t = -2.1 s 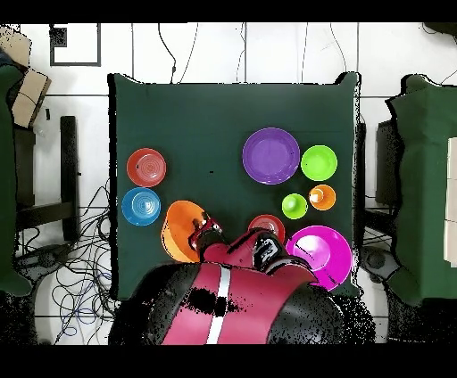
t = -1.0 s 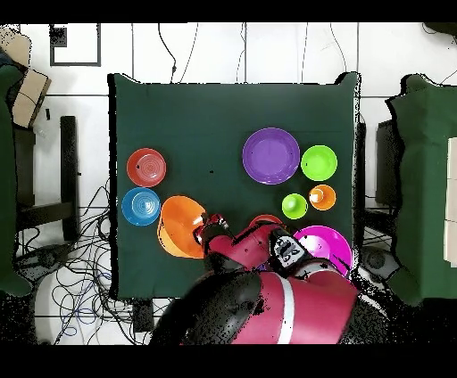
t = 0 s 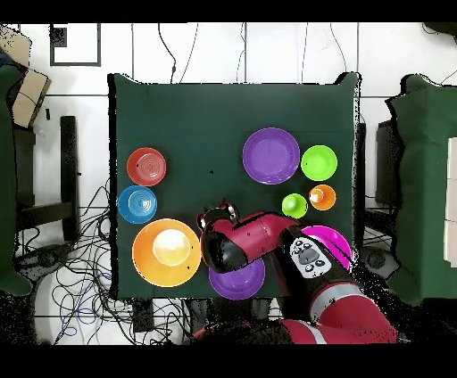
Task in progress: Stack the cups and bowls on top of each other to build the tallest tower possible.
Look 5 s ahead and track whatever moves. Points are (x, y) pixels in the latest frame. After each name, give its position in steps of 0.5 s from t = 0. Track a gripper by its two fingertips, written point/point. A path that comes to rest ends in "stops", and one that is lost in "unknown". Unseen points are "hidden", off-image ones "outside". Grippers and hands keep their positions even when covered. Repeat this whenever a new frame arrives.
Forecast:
gripper: (210, 206)/(222, 200) (206, 208)/(218, 202) (197, 217)/(210, 211) (192, 228)/(205, 222) (178, 242)/(190, 235) (173, 257)/(185, 250) (184, 254)/(196, 249) (188, 244)/(201, 239) (186, 236)/(199, 231) (186, 239)/(198, 234) (178, 244)/(189, 238)

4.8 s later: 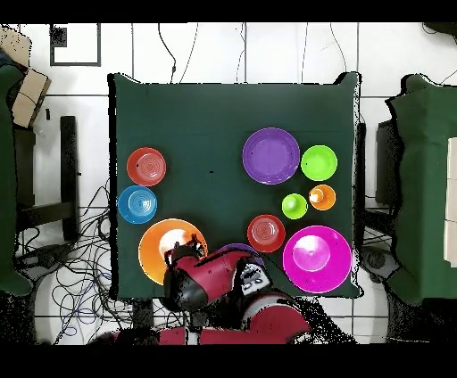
large orange bowl: (173, 252) (173, 252) (176, 251) (178, 249) (192, 239) (197, 229) (198, 227) (204, 219) (209, 212) (210, 210) (212, 204)
gripper: (180, 243)/(192, 237) (179, 246)/(190, 240) (184, 243)/(196, 238) (184, 238)/(196, 233) (189, 223)/(201, 218) (193, 214)/(205, 209) (194, 212)/(206, 208) (204, 204)/(216, 200) (209, 198)/(221, 194) (209, 195)/(221, 190) (209, 188)/(221, 184)

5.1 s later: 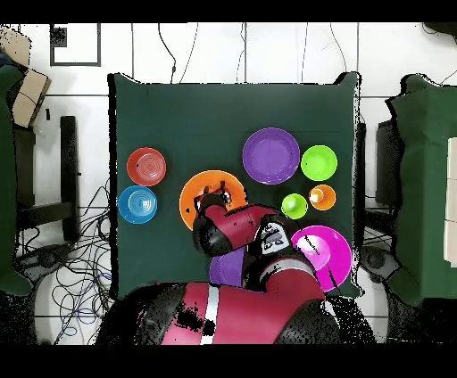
large orange bowl: (213, 203) (216, 196) stops
gripper: (209, 188)/(221, 184) (211, 181)/(223, 177) (211, 179)/(223, 175) (218, 180)/(231, 177) (211, 179)/(224, 176) (200, 175)/(213, 172) (196, 175)/(209, 171) (193, 170)/(207, 167) (193, 161)/(206, 157) (197, 150)/(210, 148) (210, 135)/(224, 133)

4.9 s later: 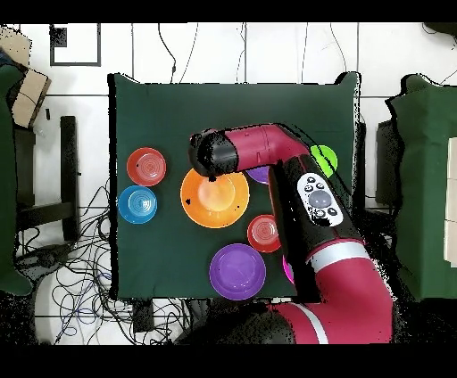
gripper: (208, 137)/(222, 135) (221, 137)/(235, 135) (241, 145)/(255, 142) (254, 152)/(268, 150) (257, 156)/(271, 154) (257, 156)/(271, 154) (256, 153)/(269, 152) (253, 152)/(267, 152) (251, 152)/(265, 151) (246, 150)/(260, 150) (237, 148)/(250, 148)

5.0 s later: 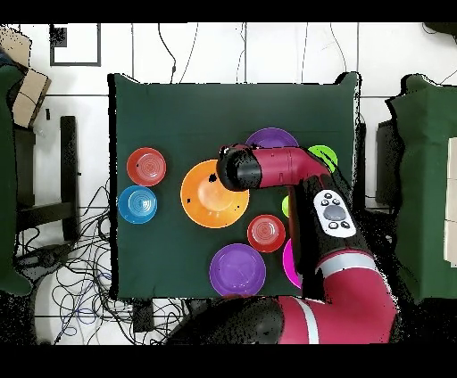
purple bowl: (272, 155) (271, 155) (266, 150) (268, 149) (273, 150) (273, 150) (273, 150) (273, 150) (270, 148) (257, 143) (259, 143)
gripper: (237, 148)/(250, 148) (231, 150)/(244, 149) (229, 154)/(242, 153) (235, 153)/(248, 152) (240, 142)/(254, 141) (243, 137)/(257, 136) (241, 139)/(255, 138) (240, 141)/(253, 141) (235, 145)/(248, 144) (232, 150)/(244, 149) (232, 149)/(245, 149)

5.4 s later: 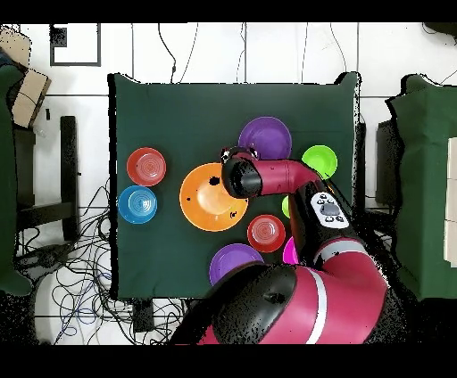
purple bowl: (265, 143) (273, 146) (276, 147) (276, 147) (276, 147) (278, 147) (279, 147) (280, 147) (278, 149) (272, 149) (262, 158)
gripper: (233, 148)/(246, 147) (243, 146)/(256, 146) (248, 146)/(261, 146) (247, 146)/(260, 146) (246, 146)/(259, 146) (252, 146)/(252, 146) (252, 146)/(252, 146) (255, 148)/(255, 148) (257, 149)/(257, 149) (249, 143)/(249, 143) (242, 152)/(242, 152)

